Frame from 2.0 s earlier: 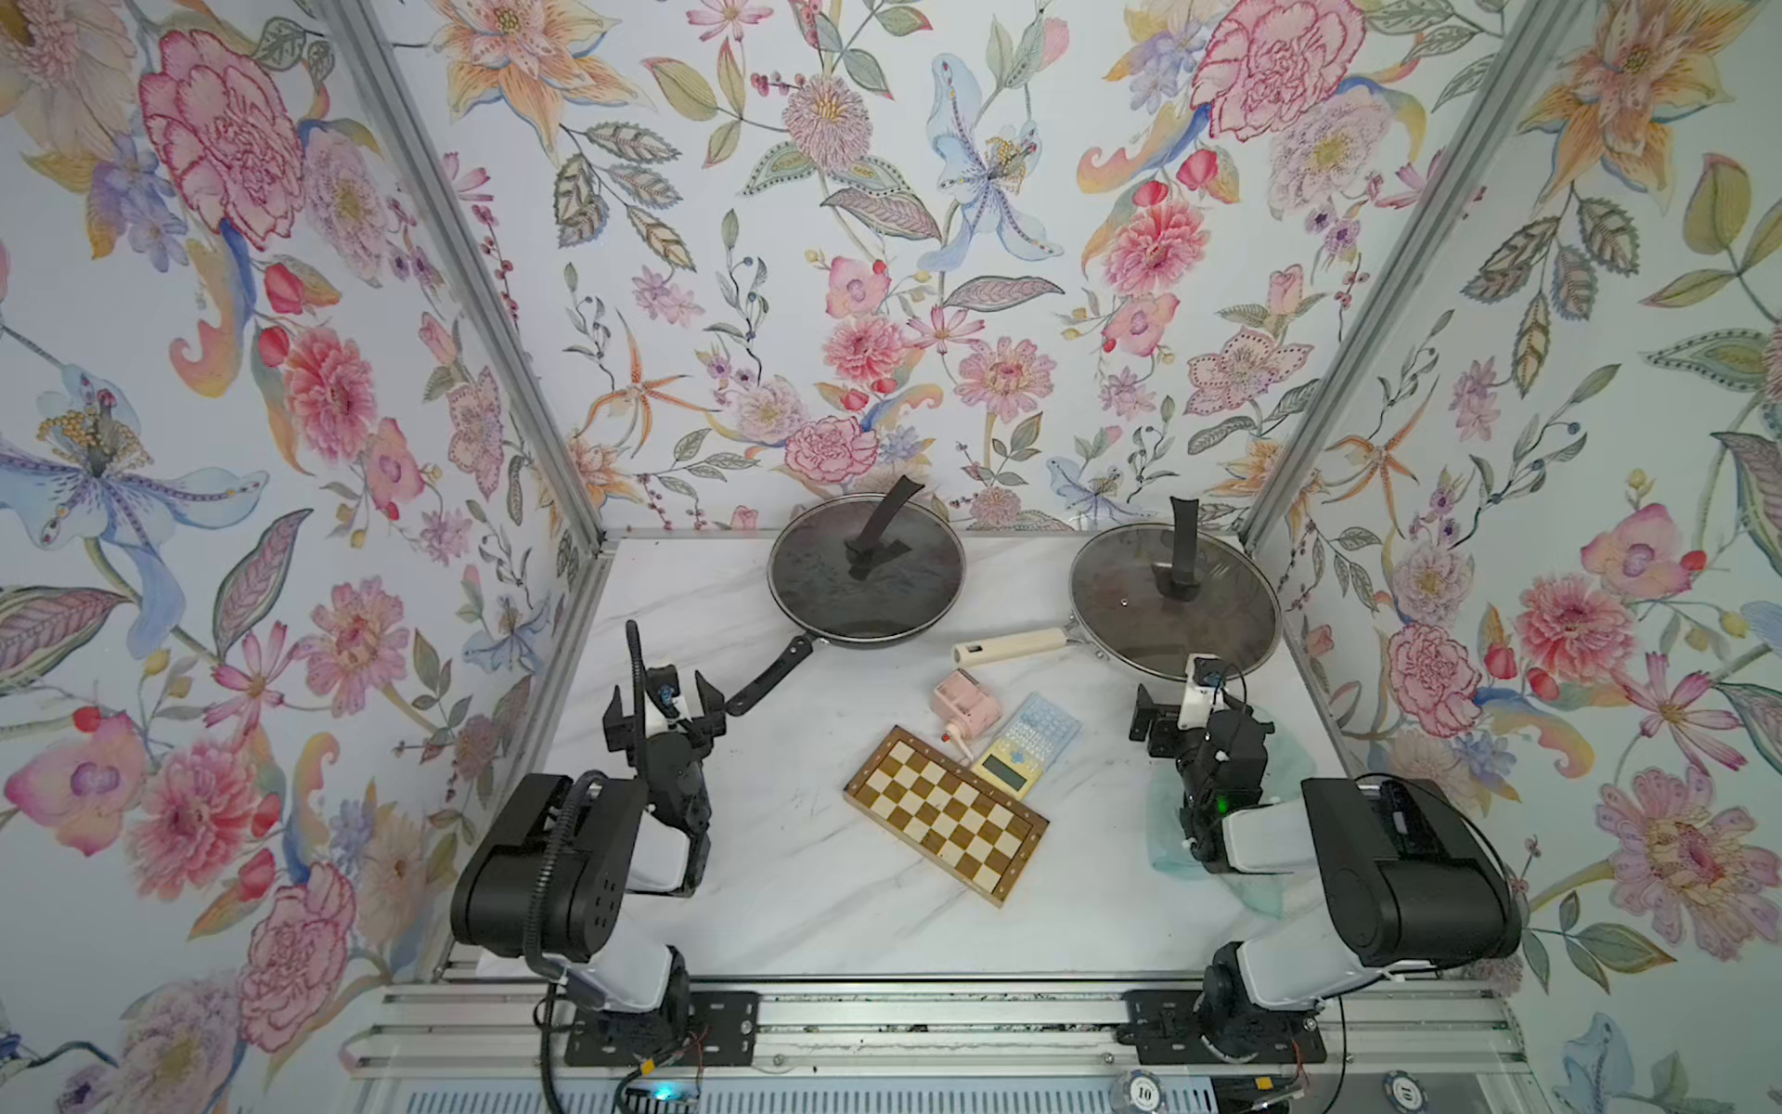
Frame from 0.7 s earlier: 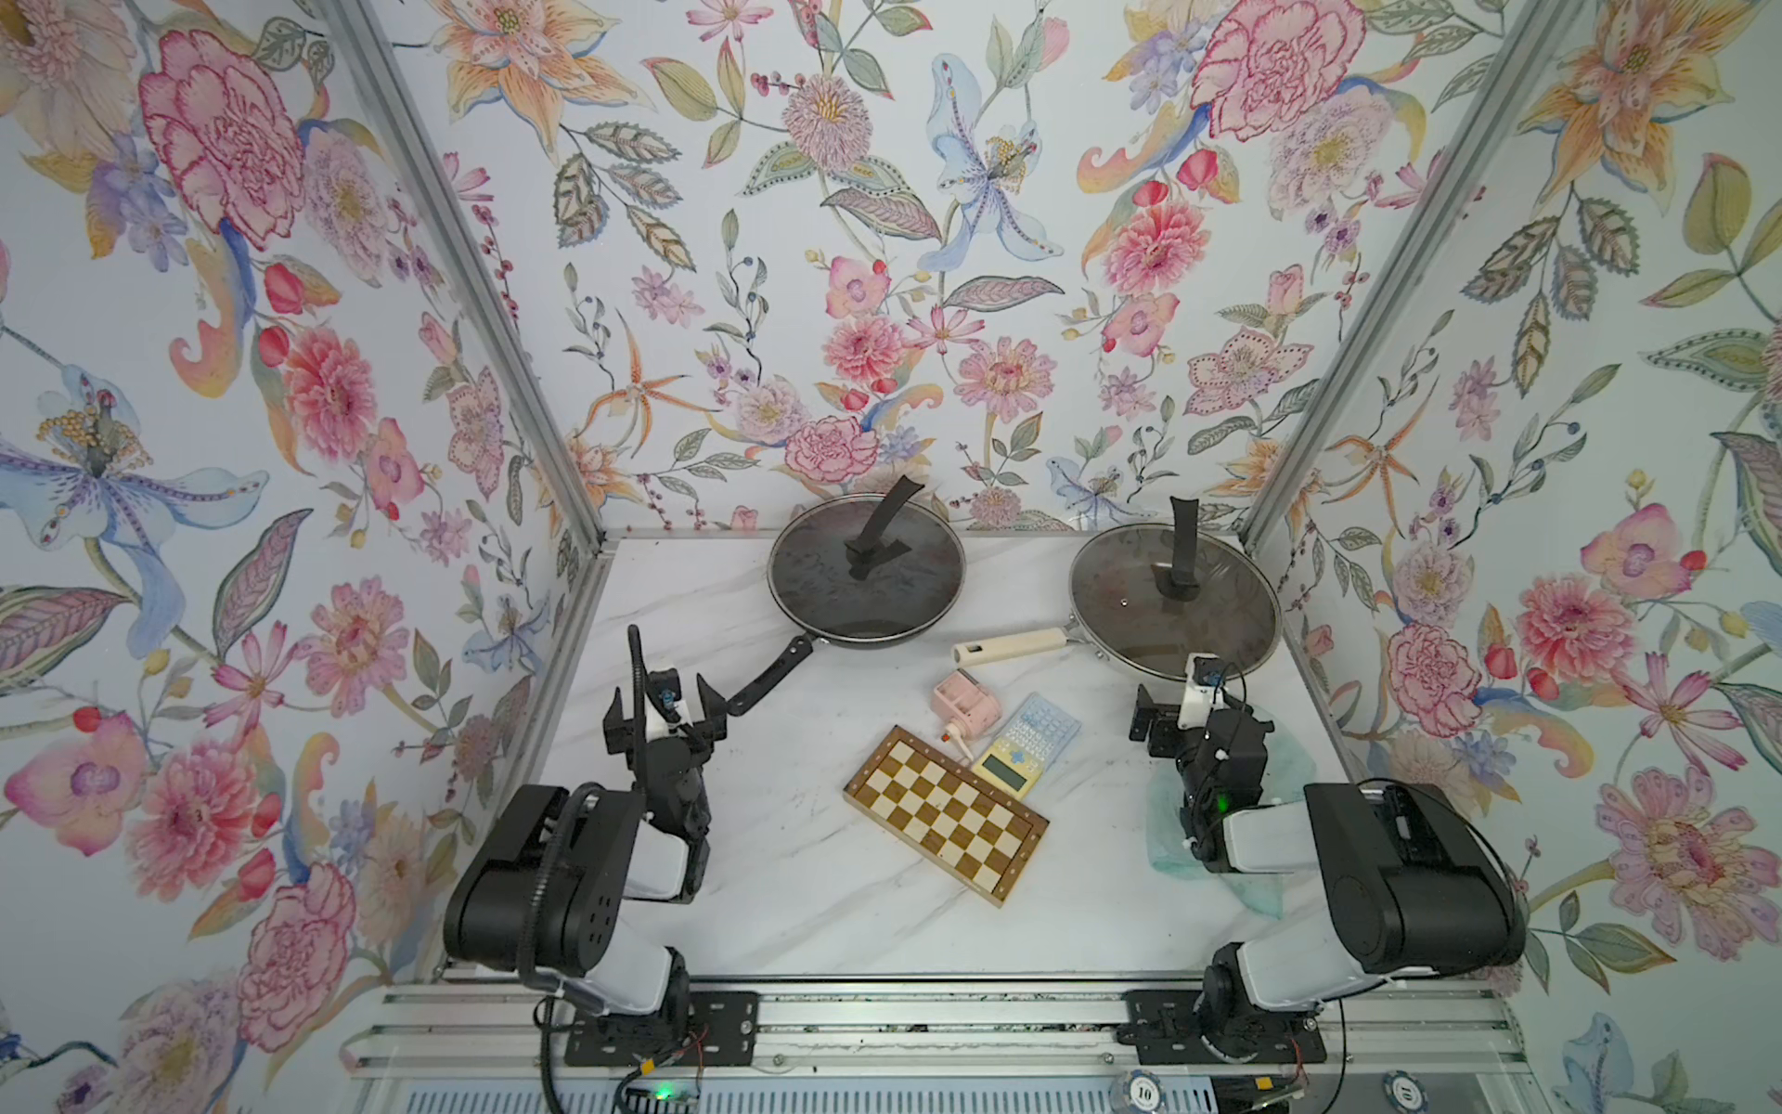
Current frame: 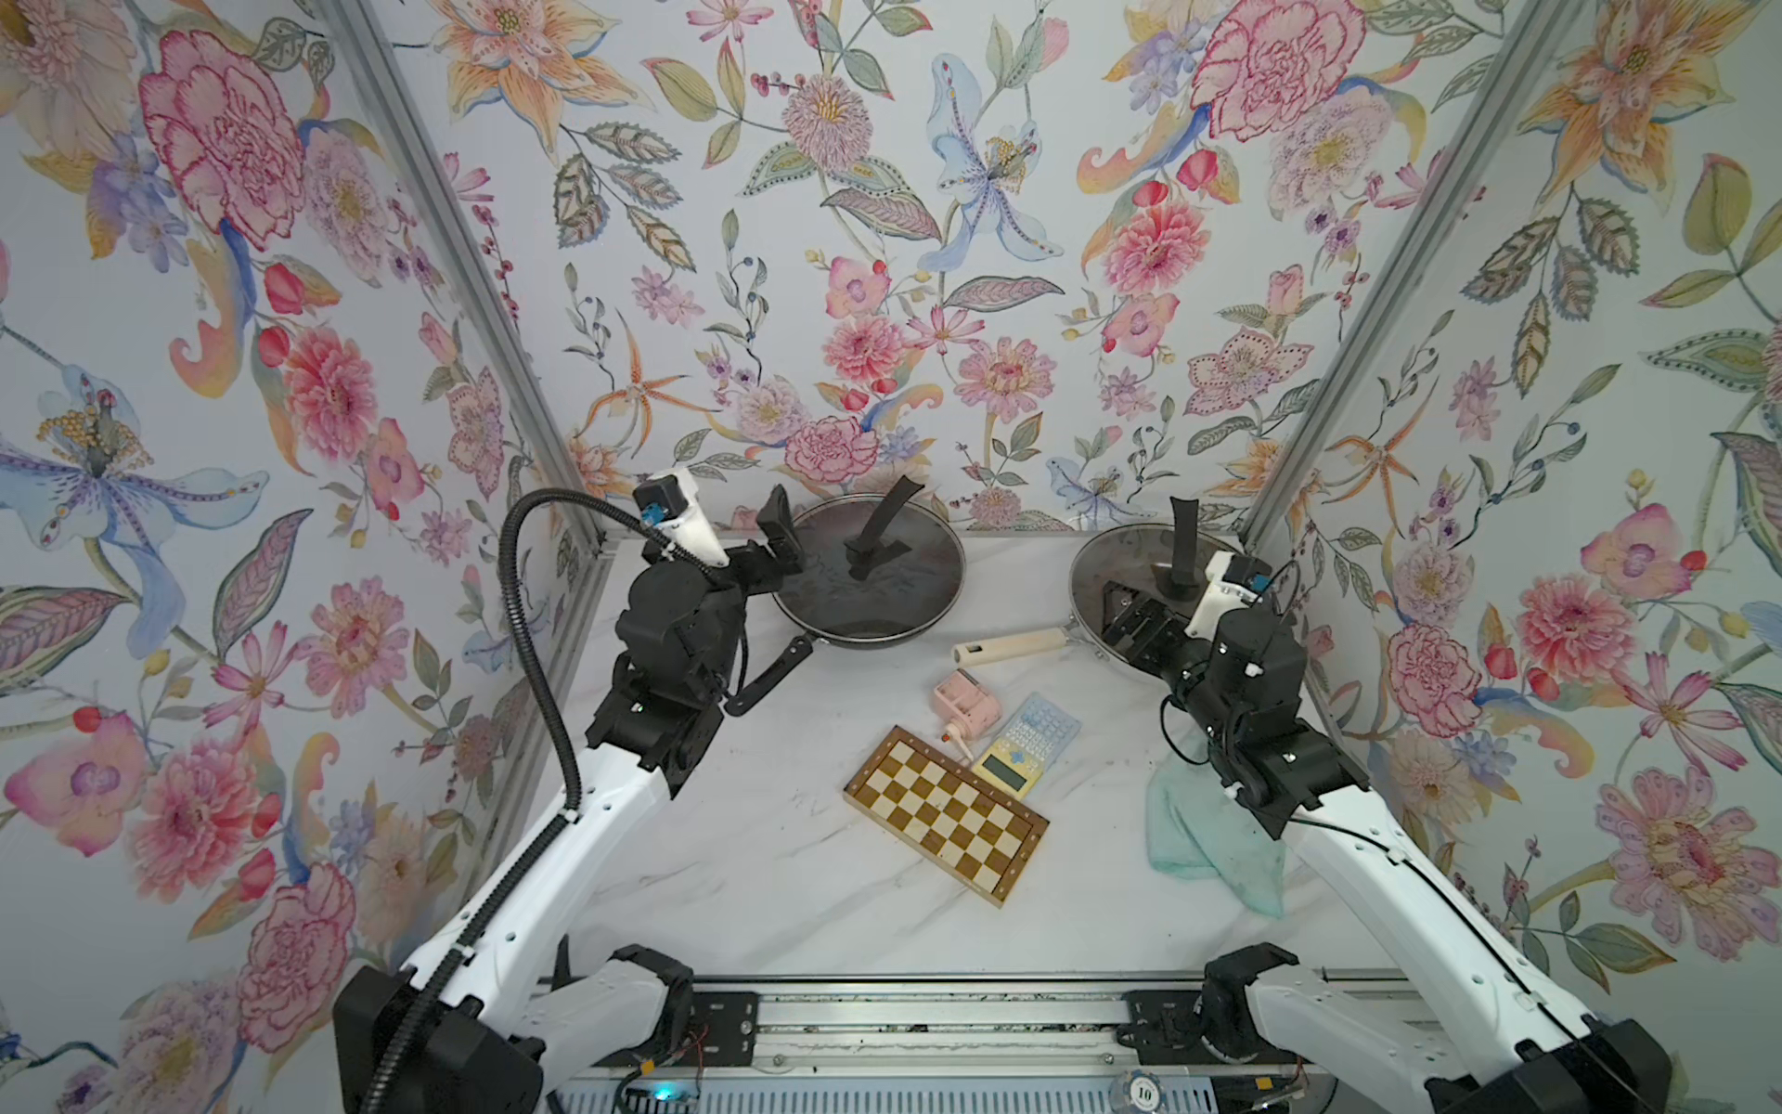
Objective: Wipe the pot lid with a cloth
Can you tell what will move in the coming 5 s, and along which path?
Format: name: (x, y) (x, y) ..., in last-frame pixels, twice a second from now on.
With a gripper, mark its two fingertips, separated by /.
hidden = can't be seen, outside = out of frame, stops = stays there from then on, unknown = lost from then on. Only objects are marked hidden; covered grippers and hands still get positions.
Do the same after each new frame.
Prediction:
glass pot lid with black handle: (1175, 599) (1175, 599) (1175, 599) (1175, 599) (1175, 599) (1175, 599) (1175, 590) (1261, 543) (1292, 579) (1290, 649) (1279, 689)
robot's left gripper: (708, 507)/(788, 492) (841, 522)/(906, 511) (868, 527)/(939, 531) (866, 530)/(939, 536) (871, 526)/(946, 531) (877, 540)/(951, 547) (882, 540)/(955, 553) (958, 582)/(1018, 625) (1068, 678)/(1113, 736) (1169, 736)/(1217, 798) (1163, 772)/(1194, 808)
robot's right gripper: (1105, 586)/(1161, 615) (1043, 553)/(1087, 583) (1155, 544)/(1225, 558) (1153, 562)/(1218, 571) (1160, 559)/(1204, 565) (1166, 559)/(1187, 562) (1171, 547)/(1192, 551) (1309, 493)/(1328, 513) (1344, 523)/(1362, 544) (1325, 569)/(1344, 584) (1301, 607)/(1320, 621)

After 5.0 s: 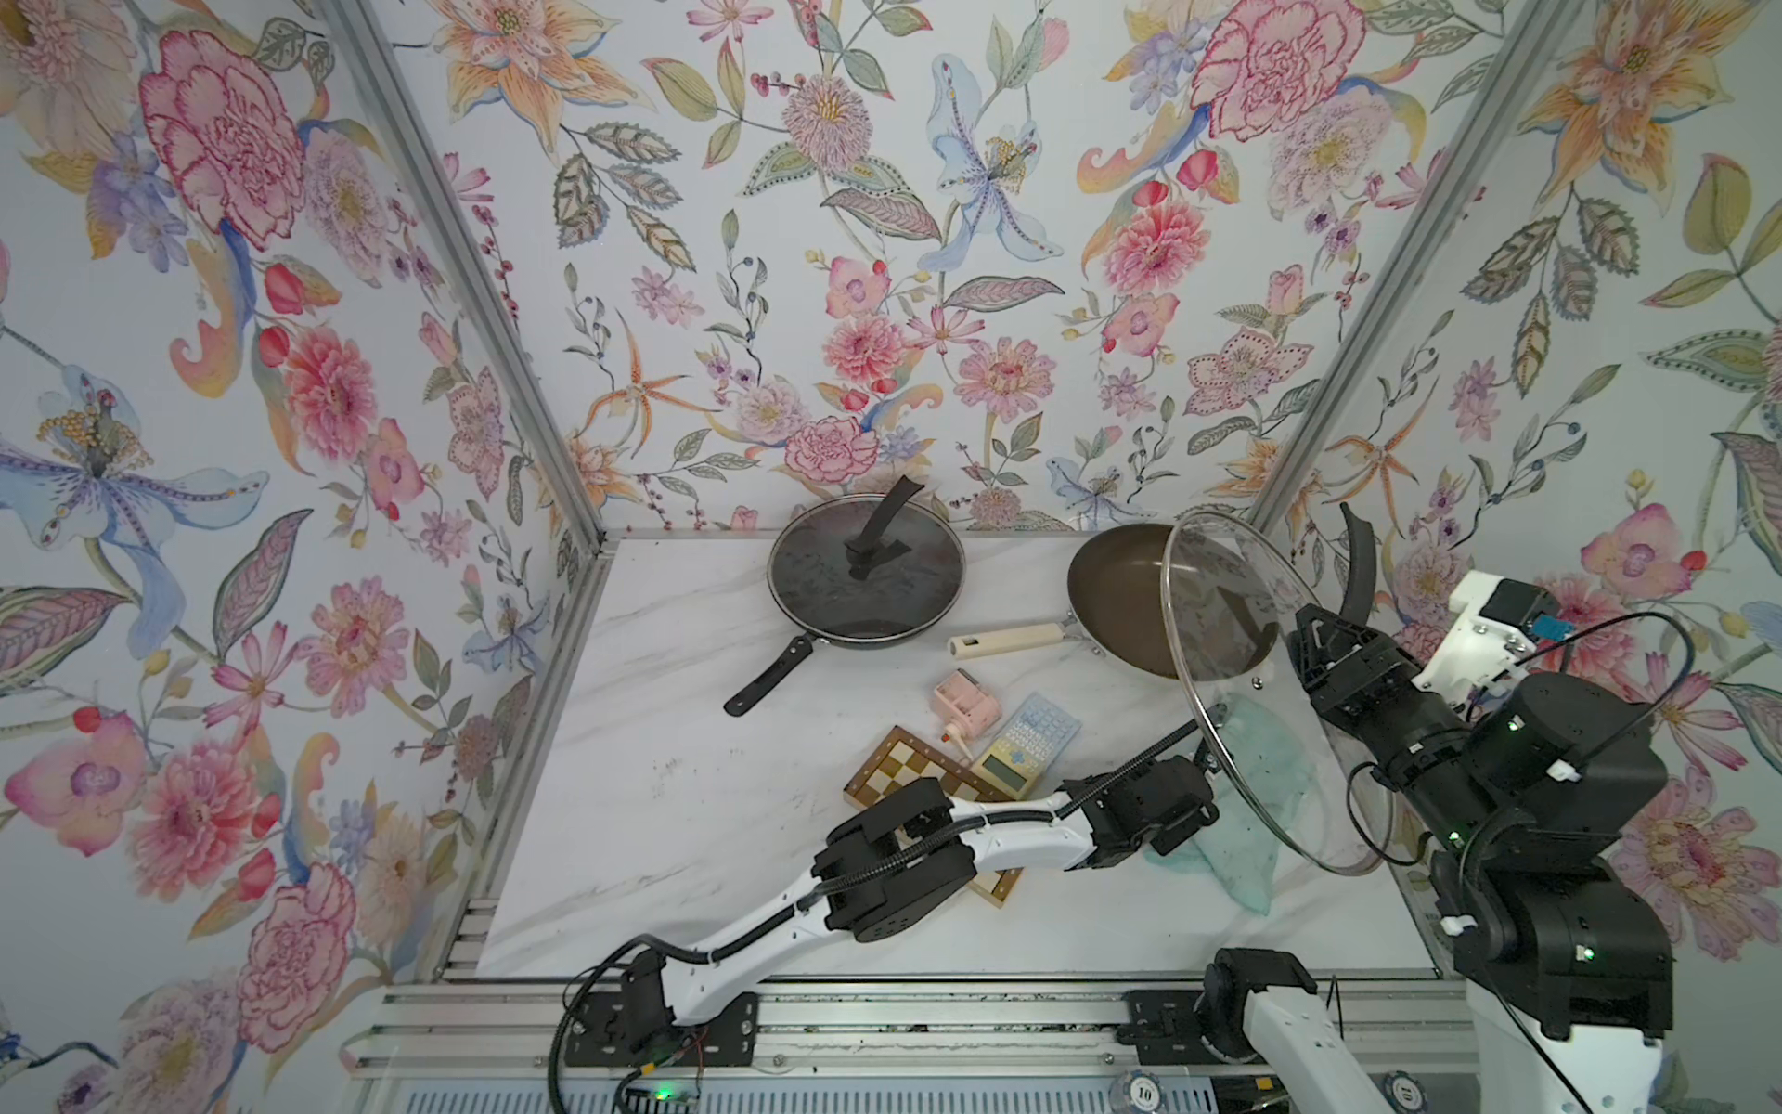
glass pot lid with black handle: (1278, 691) (1278, 688) (1281, 677) (1294, 683) (1289, 684) (1280, 680) (1255, 648) (1136, 558) (997, 510) (963, 512) (961, 516)
mint green cloth: (1225, 797) (1172, 791) (1117, 780) (1114, 778) (1115, 783) (1112, 788) (1070, 739) (1012, 585) (977, 571) (973, 532) (928, 490)
robot's left gripper: (1164, 775)/(1192, 806) (1120, 780)/(1121, 781) (1086, 729)/(1124, 774) (1094, 712)/(1136, 768) (1092, 728)/(1121, 789) (1103, 781)/(1107, 789) (1075, 716)/(1077, 718) (989, 551)/(991, 553) (967, 539)/(969, 541) (1003, 490)/(1005, 492) (939, 415)/(942, 415)
robot's right gripper: (1300, 607)/(1320, 621) (1303, 604)/(1323, 618) (1307, 602)/(1327, 618) (1327, 606)/(1347, 623) (1321, 610)/(1342, 628) (1318, 605)/(1341, 624) (1298, 588)/(1318, 606) (1144, 508)/(1147, 526) (994, 472)/(989, 488) (948, 469)/(938, 487) (931, 486)/(922, 505)

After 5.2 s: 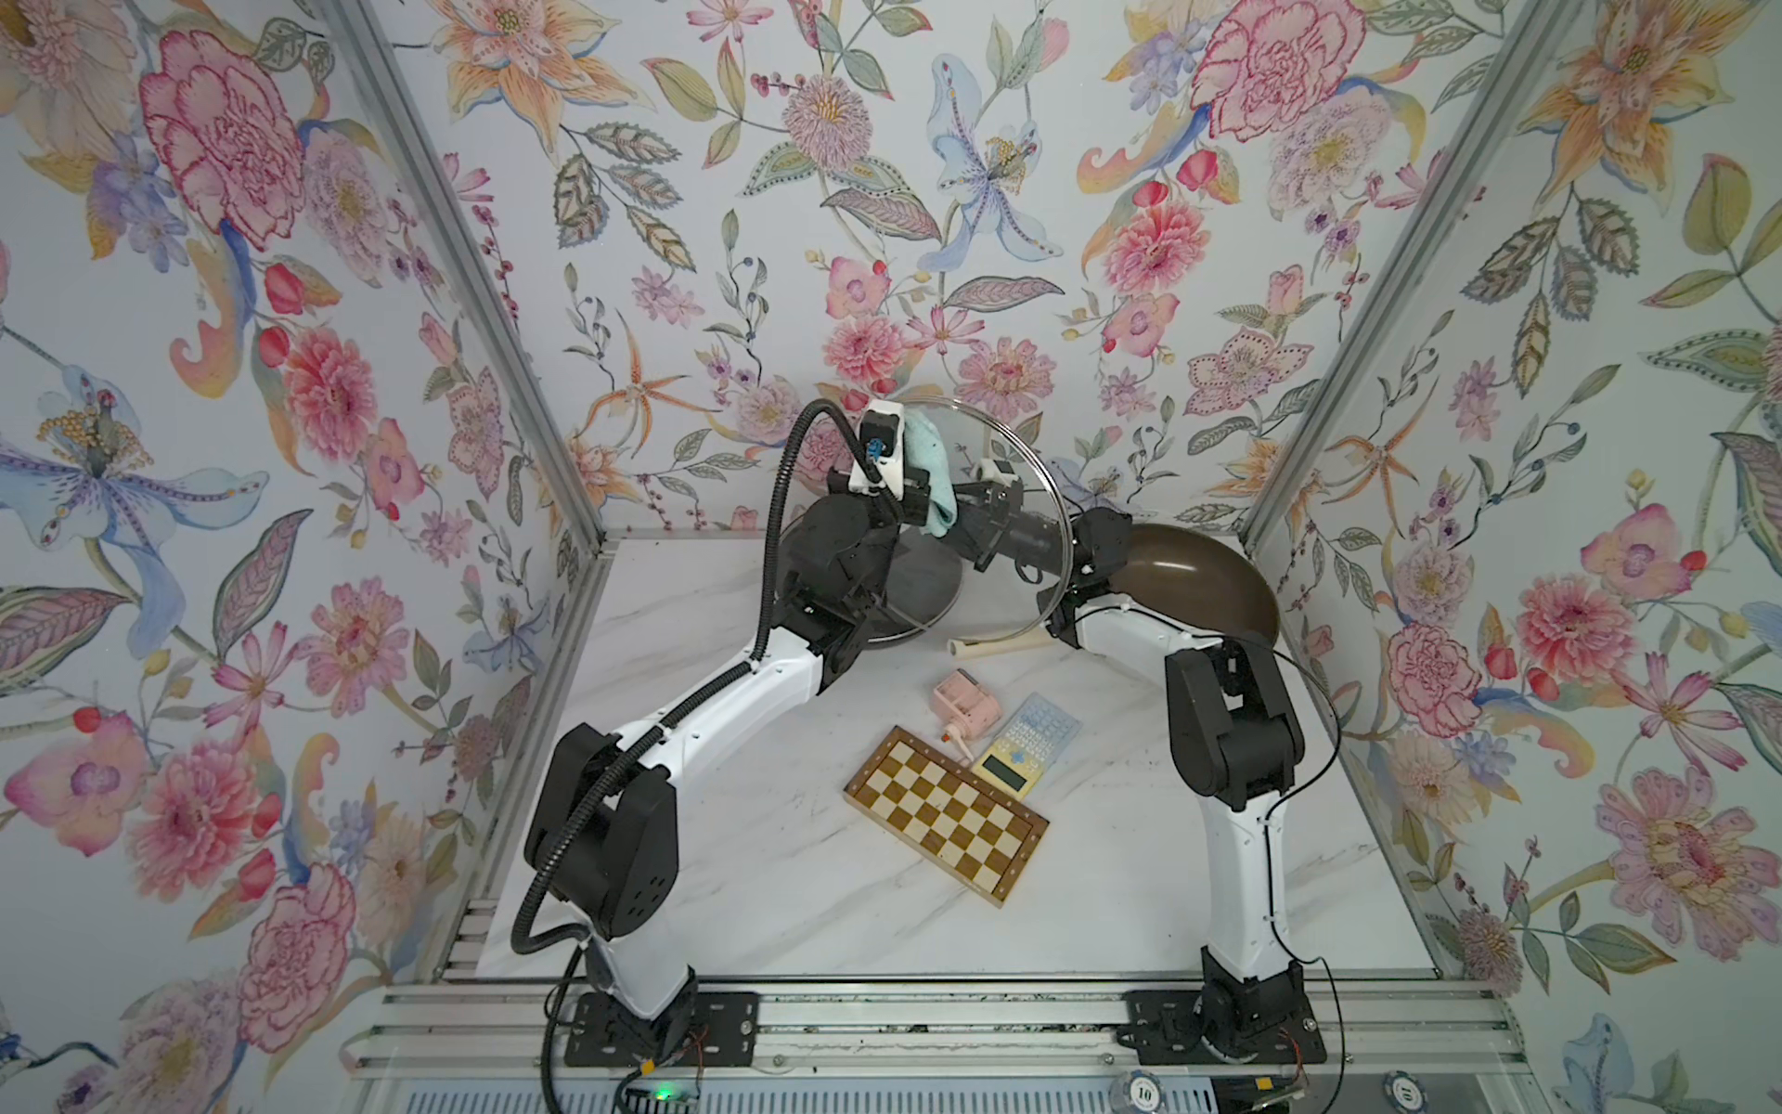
glass pot lid with black handle: (961, 518) (966, 493) (963, 494) (954, 525) (957, 521) (962, 504) (963, 500) (968, 488) (954, 503) (953, 491) (965, 472)
mint green cloth: (910, 473) (936, 560) (1004, 553) (951, 508) (919, 514) (970, 527) (958, 520) (1010, 512) (889, 468) (900, 539) (1011, 569)
robot's left gripper: (894, 422)/(897, 423) (902, 524)/(905, 524) (1045, 496)/(1048, 498) (924, 441)/(927, 442) (899, 490)/(902, 490) (960, 459)/(963, 460) (955, 495)/(958, 496) (1021, 471)/(1023, 473) (861, 419)/(864, 420) (910, 517)/(913, 518) (1032, 535)/(1034, 537)
robot's right gripper: (929, 488)/(920, 507) (941, 455)/(931, 472) (941, 448)/(931, 464) (925, 504)/(918, 521) (934, 480)/(925, 495) (940, 465)/(931, 480) (943, 463)/(934, 479) (945, 455)/(936, 471) (921, 469)/(913, 486) (933, 449)/(925, 464) (949, 419)/(938, 433)

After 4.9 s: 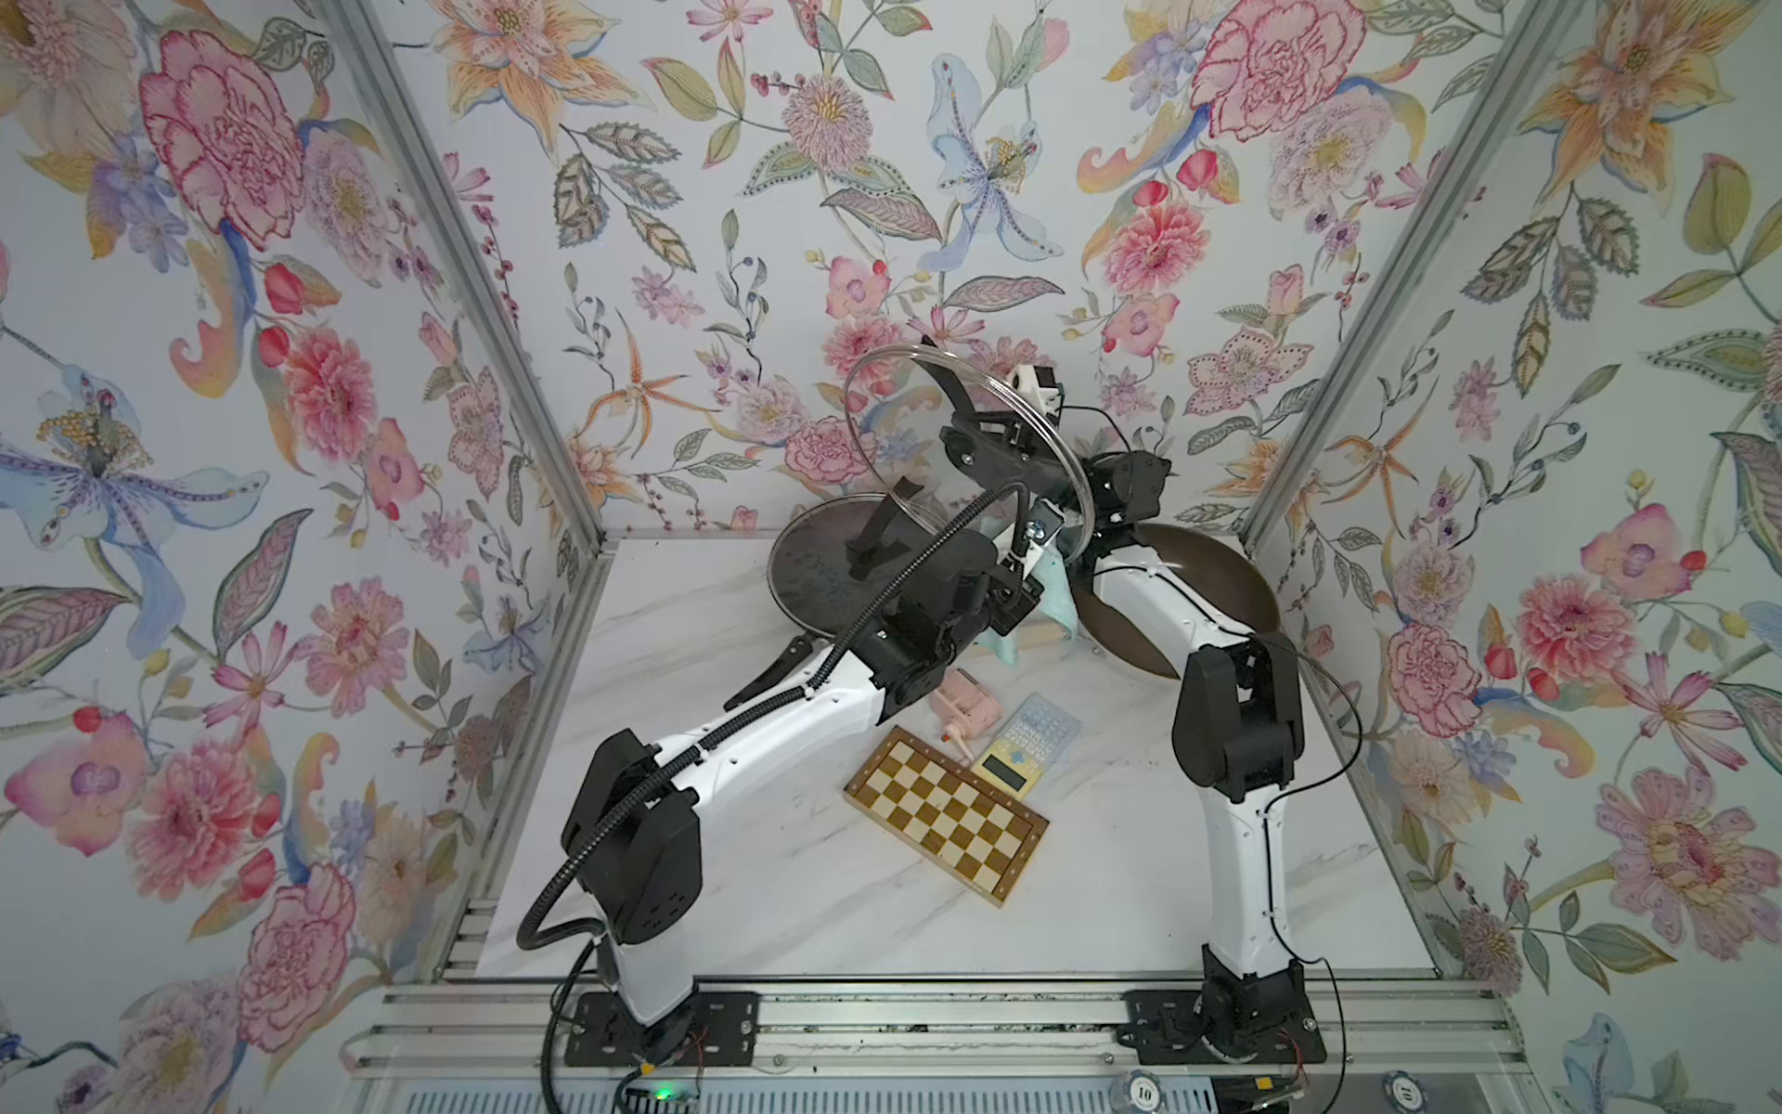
glass pot lid with black handle: (969, 462) (949, 510) (927, 515) (947, 482) (975, 518) (1013, 568) (1016, 563) (1027, 564) (1037, 565) (1013, 590) (1043, 582)
mint green cloth: (1025, 588) (955, 493) (830, 518) (949, 546) (930, 518) (869, 526) (936, 535) (953, 534) (970, 532) (952, 501) (968, 552)
robot's left gripper: (1028, 546)/(1030, 548) (940, 438)/(943, 440) (805, 481)/(808, 481) (937, 506)/(940, 507) (915, 468)/(918, 470) (864, 470)/(867, 471) (945, 476)/(948, 478) (1008, 554)/(1010, 556) (1020, 532)/(1022, 533) (974, 448)/(977, 449) (985, 552)/(988, 554)
robot's right gripper: (950, 418)/(939, 432) (922, 468)/(914, 484) (906, 477)/(900, 491) (928, 440)/(921, 451) (945, 476)/(944, 488) (997, 512)/(1013, 518) (1008, 505)/(1032, 505) (1038, 475)/(1063, 476) (1037, 484)/(1062, 484) (1011, 527)/(1035, 522) (1064, 532)/(1085, 540)

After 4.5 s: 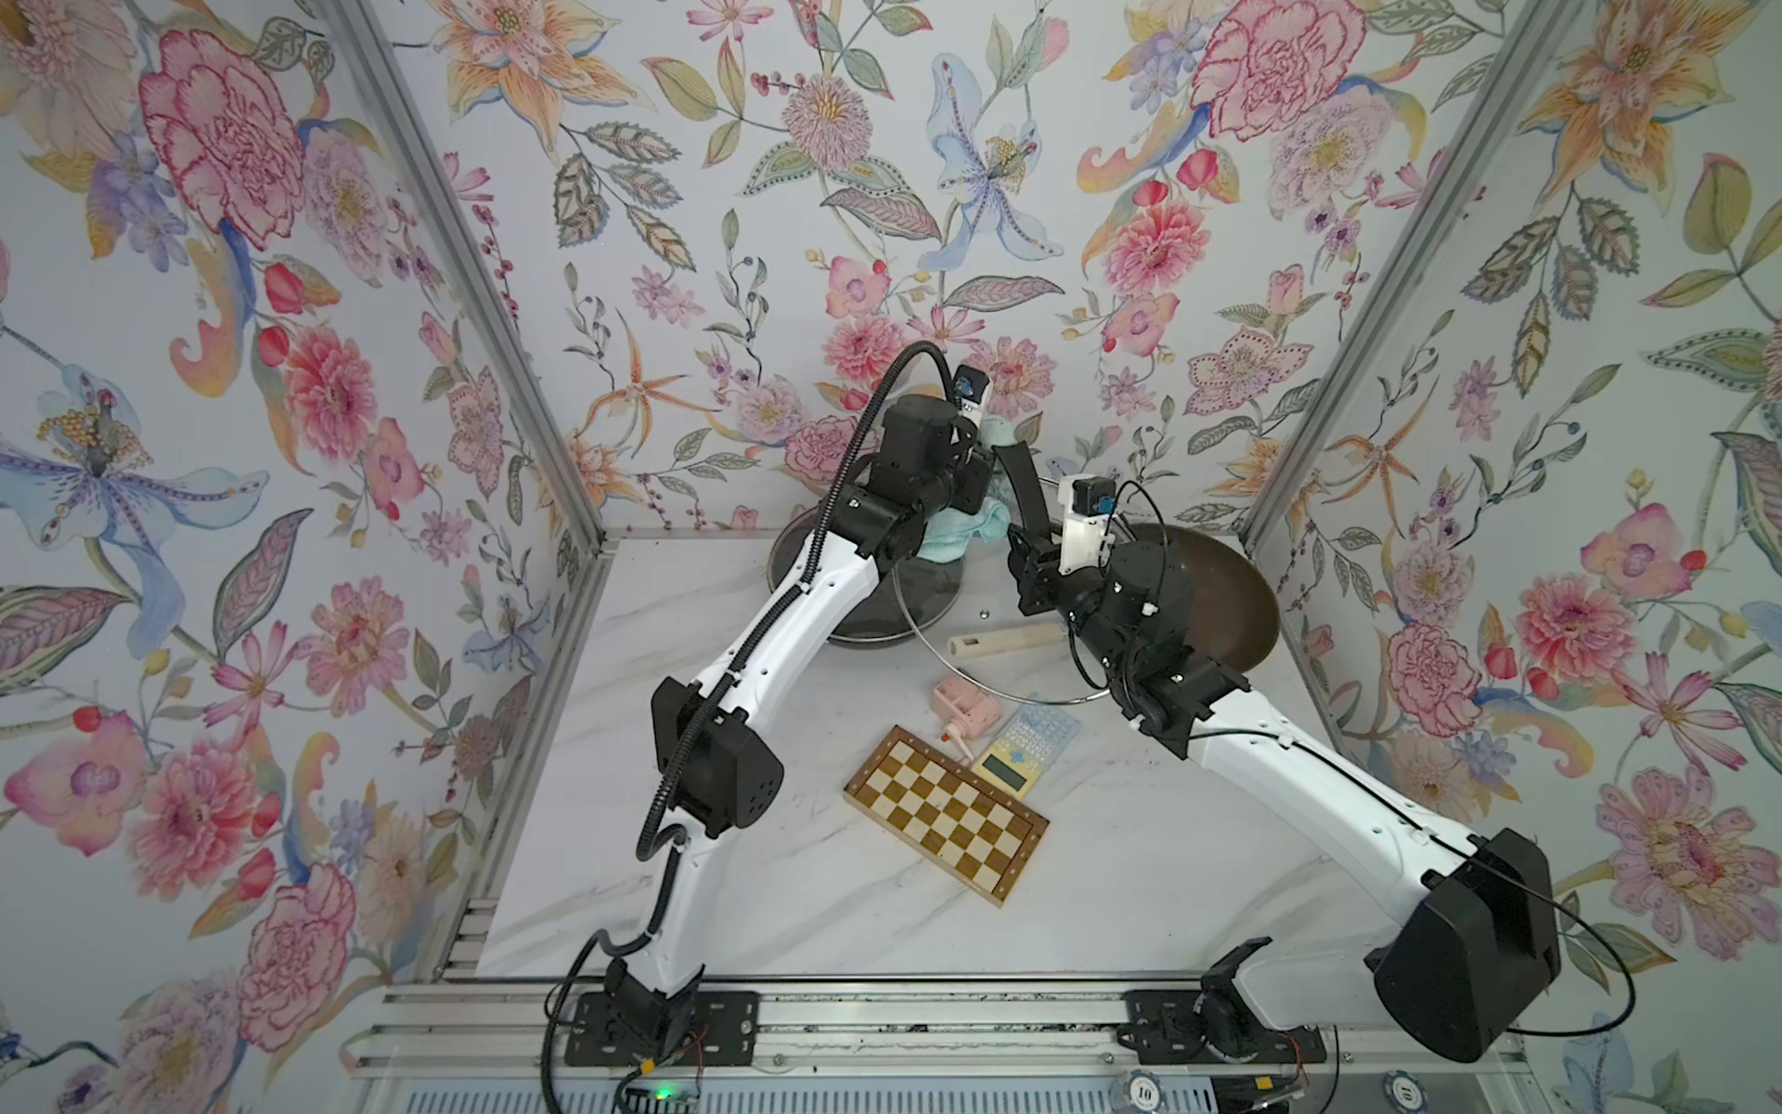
glass pot lid with black handle: (1013, 590) (1043, 582) (1072, 574) (1040, 592) (1049, 600) (1074, 586) (1058, 587) (1039, 602) (995, 605) (992, 600) (1015, 590)
mint green cloth: (952, 501) (968, 551) (983, 602) (962, 541) (972, 563) (964, 578) (910, 520) (920, 473) (971, 457) (969, 494) (885, 499)
robot's left gripper: (974, 448)/(977, 449) (985, 552)/(988, 554) (991, 567)/(993, 568) (968, 471)/(970, 472) (973, 517)/(976, 518) (996, 568)/(999, 569) (914, 459)/(916, 460) (877, 414)/(879, 415) (1055, 449)/(1057, 451) (990, 475)/(992, 476) (873, 445)/(876, 446)
robot's right gripper: (1011, 527)/(1035, 522) (1063, 532)/(1084, 540) (1065, 509)/(1088, 516) (1011, 532)/(1037, 525) (1038, 525)/(1063, 524) (1074, 519)/(1097, 526) (1035, 519)/(1060, 511) (990, 571)/(1010, 555) (904, 600)/(915, 576) (917, 591)/(931, 568) (948, 562)/(967, 541)

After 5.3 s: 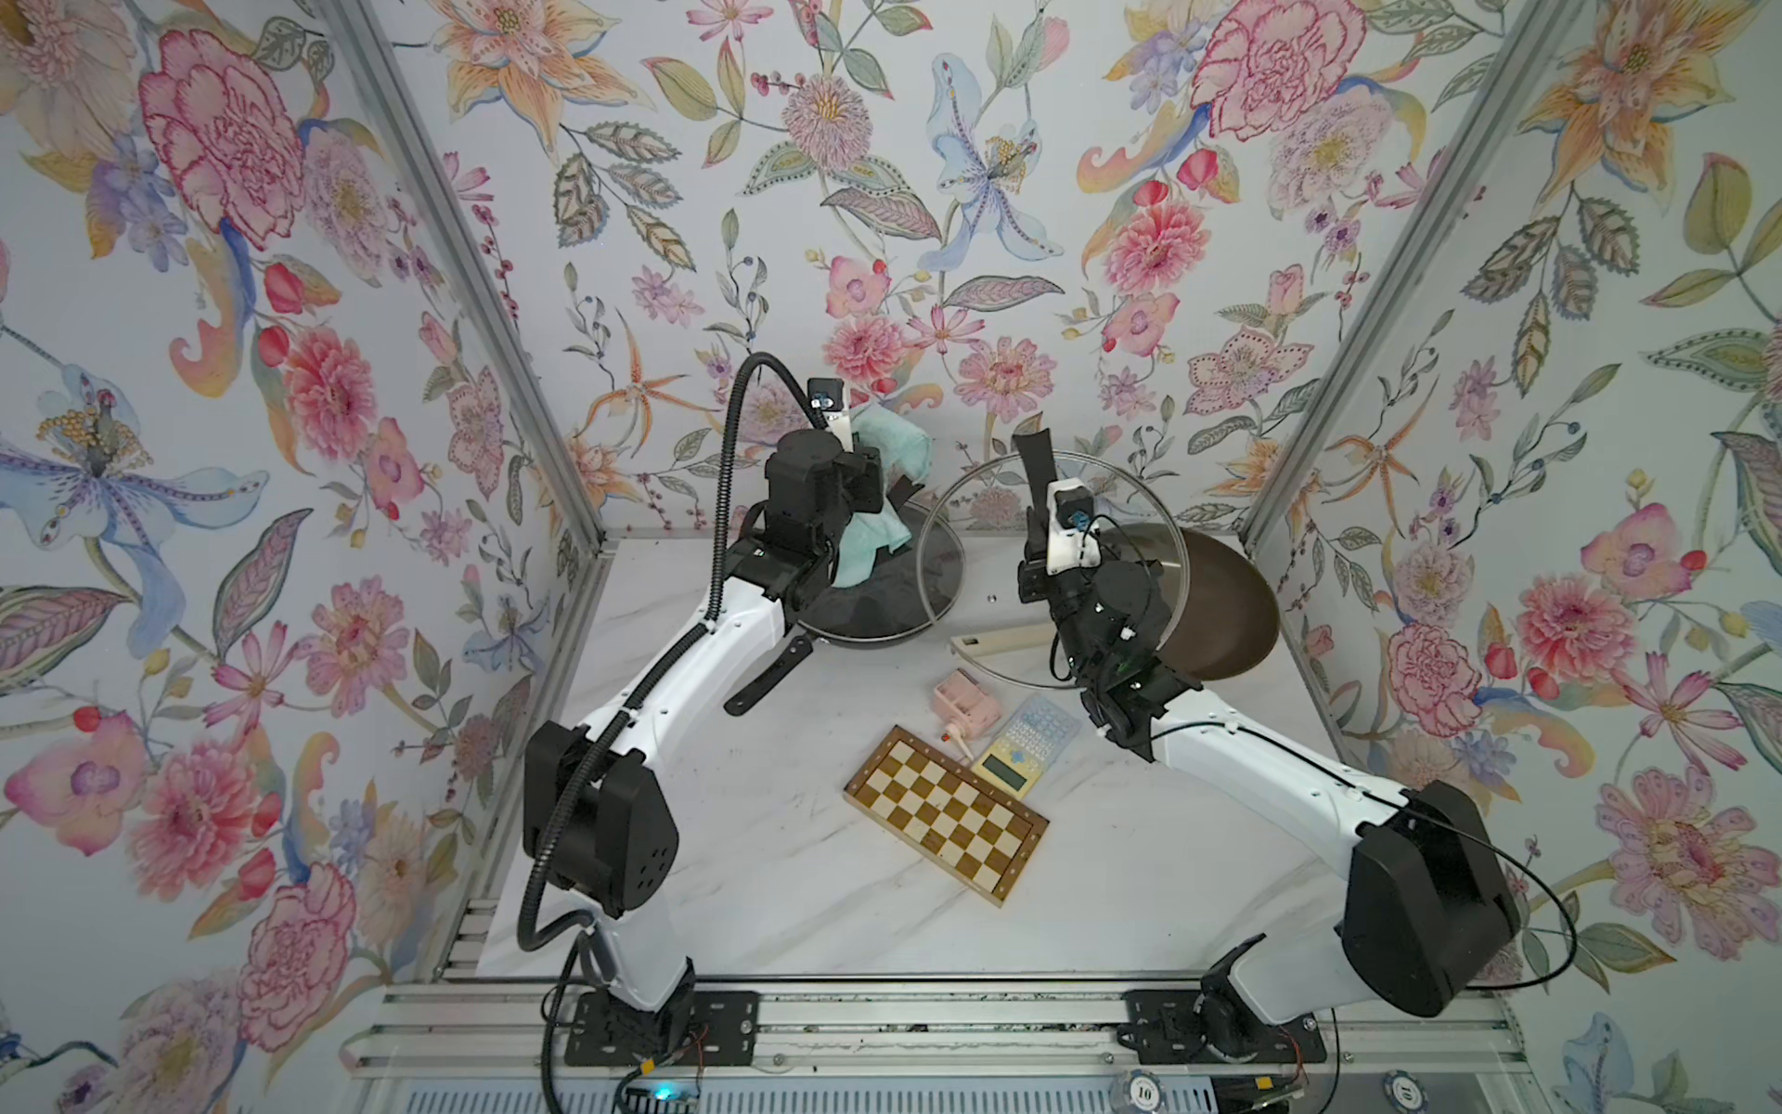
glass pot lid with black handle: (1052, 571) (1017, 540) (1022, 501) (1064, 429) (1075, 401) (1066, 368) (1069, 434) (1161, 541) (1169, 588) stops
mint green cloth: (869, 490) (950, 517) (993, 514) (1019, 524) (1019, 543) (983, 590) (889, 533) (872, 520) (881, 527) (888, 529) (895, 527)
robot's left gripper: (856, 439)/(859, 440) (952, 491)/(955, 492) (971, 501)/(974, 502) (1016, 518)/(1019, 519) (1010, 528)/(1013, 529) (966, 568)/(968, 569) (866, 474)/(869, 475) (836, 479)/(839, 480) (852, 484)/(855, 484) (851, 487)/(854, 488) (865, 489)/(868, 489)
robot's right gripper: (1028, 511)/(1055, 505) (1033, 481)/(1051, 493) (1077, 460)/(1084, 480) (1120, 407)/(1119, 425) (1127, 377)/(1132, 391) (1113, 337)/(1128, 344) (1065, 384)/(1090, 385) (1167, 482)/(1191, 486) (1150, 548)/(1171, 552) (1168, 540)/(1188, 544) (1168, 544)/(1188, 549)

